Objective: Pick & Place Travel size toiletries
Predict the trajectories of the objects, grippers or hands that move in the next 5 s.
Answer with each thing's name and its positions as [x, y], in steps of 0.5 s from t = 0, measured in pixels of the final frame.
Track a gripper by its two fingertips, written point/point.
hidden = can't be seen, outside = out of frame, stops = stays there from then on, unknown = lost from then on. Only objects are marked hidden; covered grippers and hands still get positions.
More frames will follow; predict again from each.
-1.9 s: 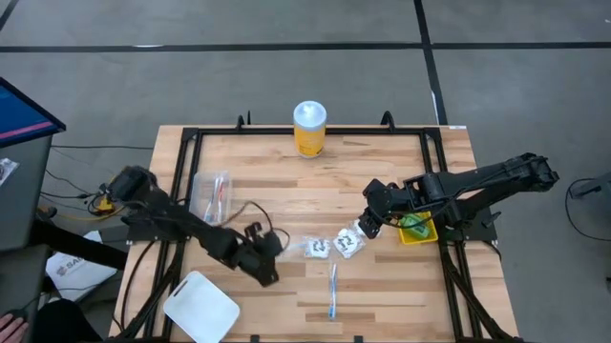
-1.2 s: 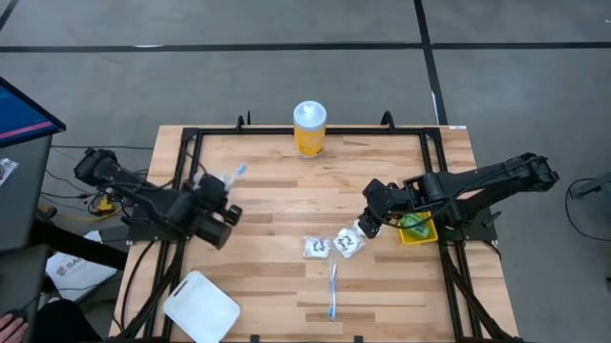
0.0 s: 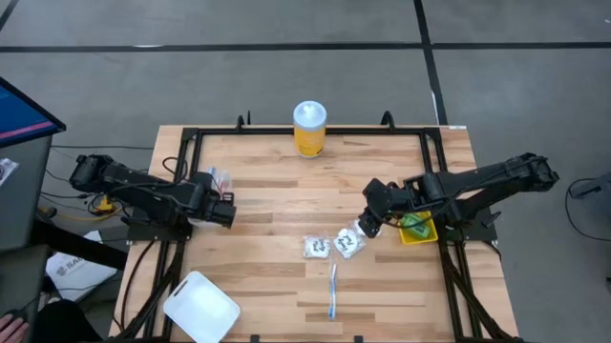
wrapped blue and white toothbrush: [333, 291] [333, 291] [333, 291] [333, 291] [333, 291] [333, 291] [333, 291] [333, 291] [328, 289] [312, 283] [310, 283]
robot's left gripper: [206, 195]/[208, 195] [211, 195]/[213, 195] [212, 198]/[219, 198] [221, 202]/[235, 202] [262, 214]/[269, 220] [299, 248]/[297, 263] [329, 284]/[320, 302] [343, 296]/[330, 310] [340, 286]/[332, 300] [308, 265]/[303, 282] [312, 274]/[299, 288]

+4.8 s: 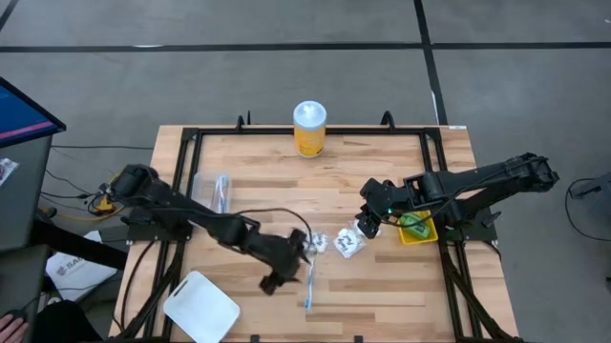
wrapped blue and white toothbrush: [311, 283] [309, 283] [306, 283] [302, 282] [295, 280] [289, 279] [259, 234] [228, 191] [223, 194] stops
robot's left gripper: [310, 266]/[301, 282] [313, 283]/[299, 294] [322, 287]/[309, 298] [293, 280]/[285, 293] [287, 273]/[278, 286] [283, 275]/[282, 275] [270, 223]/[270, 224] [223, 196]/[224, 196] [217, 194]/[219, 194] [214, 196]/[224, 198] [251, 186]/[253, 192]
robot's right gripper: [355, 217]/[360, 209] [356, 217]/[360, 209] [356, 217]/[360, 209] [356, 217]/[360, 209] [356, 217]/[360, 209] [356, 217]/[360, 209] [355, 216]/[360, 209] [355, 212]/[360, 205] [355, 211]/[360, 204] [355, 211]/[360, 204] [367, 232]/[370, 222]

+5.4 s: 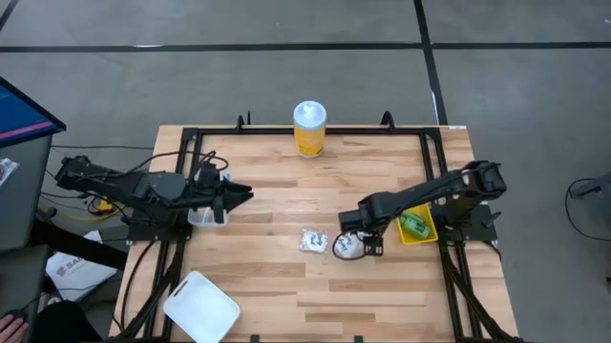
small white toiletry packet: [365, 229] [364, 230] [328, 228] [304, 230] [300, 233] [300, 233] [300, 233] [294, 237] [259, 262] [201, 309] [194, 307]
robot's left gripper: [252, 188]/[254, 193] [252, 188]/[254, 194] [259, 190]/[262, 194] [279, 214]/[277, 231] [285, 211]/[282, 231] [290, 220]/[286, 236] [290, 225]/[289, 230] [288, 226]/[288, 227] [249, 257]/[249, 257] [205, 298]/[205, 298] [197, 300]/[197, 304]
robot's right gripper: [371, 239]/[372, 224] [373, 235]/[373, 234] [339, 224]/[339, 223] [309, 230]/[309, 230] [309, 231]/[309, 231] [307, 232]/[307, 232] [307, 231]/[307, 231] [310, 231]/[310, 229] [323, 238]/[322, 227] stops

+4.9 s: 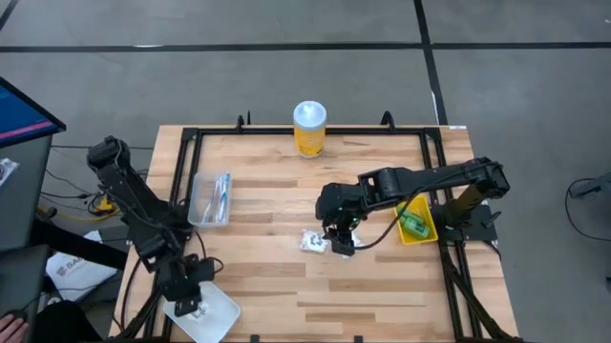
small white toiletry packet: [314, 241] [314, 241] [314, 241] [314, 241] [313, 243] [310, 244] [305, 237] [297, 235] [298, 247] [299, 253] [298, 253]
robot's left gripper: [199, 300]/[199, 302] [195, 296]/[194, 312] [192, 293]/[194, 309] [215, 266]/[218, 276] [227, 242]/[229, 252] [230, 234]/[232, 243] [233, 219]/[236, 230] [264, 224]/[262, 244] [289, 228]/[285, 251] [301, 239]/[294, 260] [299, 248]/[296, 254]
robot's right gripper: [324, 239]/[324, 228] [327, 239]/[329, 224] [320, 228]/[326, 218] [318, 222]/[326, 212] [317, 236]/[325, 228] [322, 233]/[322, 233] [311, 226]/[311, 226] [294, 229]/[294, 229] [294, 243]/[294, 243] [295, 250]/[295, 250] [295, 252]/[295, 252]

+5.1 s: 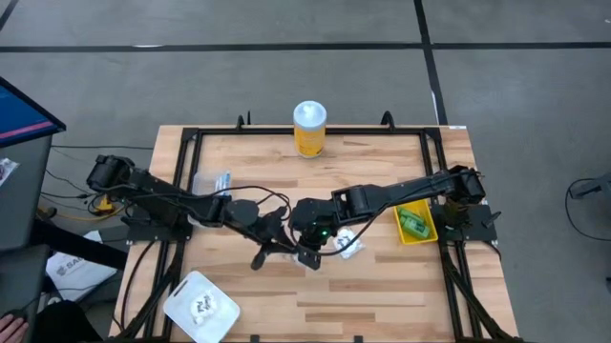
small white toiletry packet: [298, 252] [293, 254] [262, 272] [205, 313] [202, 311] [205, 306] stops
small white toiletry packet: [348, 243] [348, 243] [348, 243] [348, 243] [348, 243] [348, 243] [348, 243] [348, 243] [347, 240] [346, 237] [329, 235]
robot's left gripper: [298, 249]/[297, 252] [297, 251]/[297, 251] [268, 264]/[268, 264] [214, 306]/[214, 306] [206, 308]/[206, 313] [203, 304]/[202, 318] [189, 311]/[190, 322] [226, 279]/[224, 285] [232, 267]/[231, 272] [242, 239]/[242, 243] [256, 211]/[260, 224]
robot's right gripper: [295, 252]/[295, 252] [299, 247]/[299, 246] [333, 241]/[333, 232] [342, 246]/[343, 238] [350, 245]/[354, 230] [336, 248]/[338, 231] [331, 237]/[331, 220] [332, 244]/[330, 229] [336, 242]/[335, 235] [332, 236]/[332, 236] [318, 228]/[318, 228]

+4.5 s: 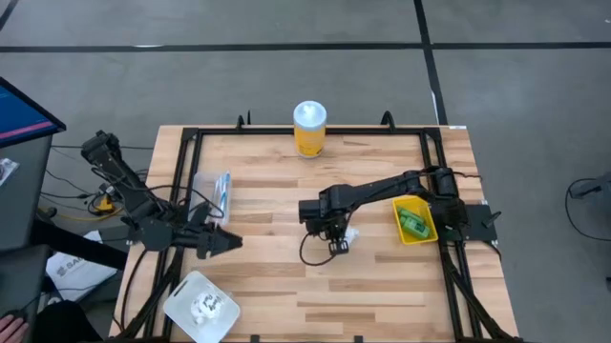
small white toiletry packet: [346, 237] [329, 235] [313, 234] [301, 231] [297, 227] [294, 228] [266, 290] [211, 330] [200, 330] [202, 322] [206, 321]
robot's left gripper: [242, 239]/[242, 243] [256, 211]/[260, 224] [286, 213]/[288, 231] [296, 222]/[297, 238] [298, 221]/[299, 227] [298, 226]/[298, 227] [277, 283]/[277, 284] [205, 341]/[205, 341] [199, 312]/[199, 313] [202, 305]/[201, 314] [185, 314]/[185, 325]
robot's right gripper: [332, 236]/[332, 236] [318, 228]/[318, 228] [303, 228]/[303, 228] [294, 227]/[294, 227] [291, 225]/[291, 225] [290, 228]/[290, 224] [308, 231]/[306, 216] [316, 250]/[313, 236] [309, 257]/[307, 246] [313, 260]/[311, 247] [314, 257]/[312, 246]

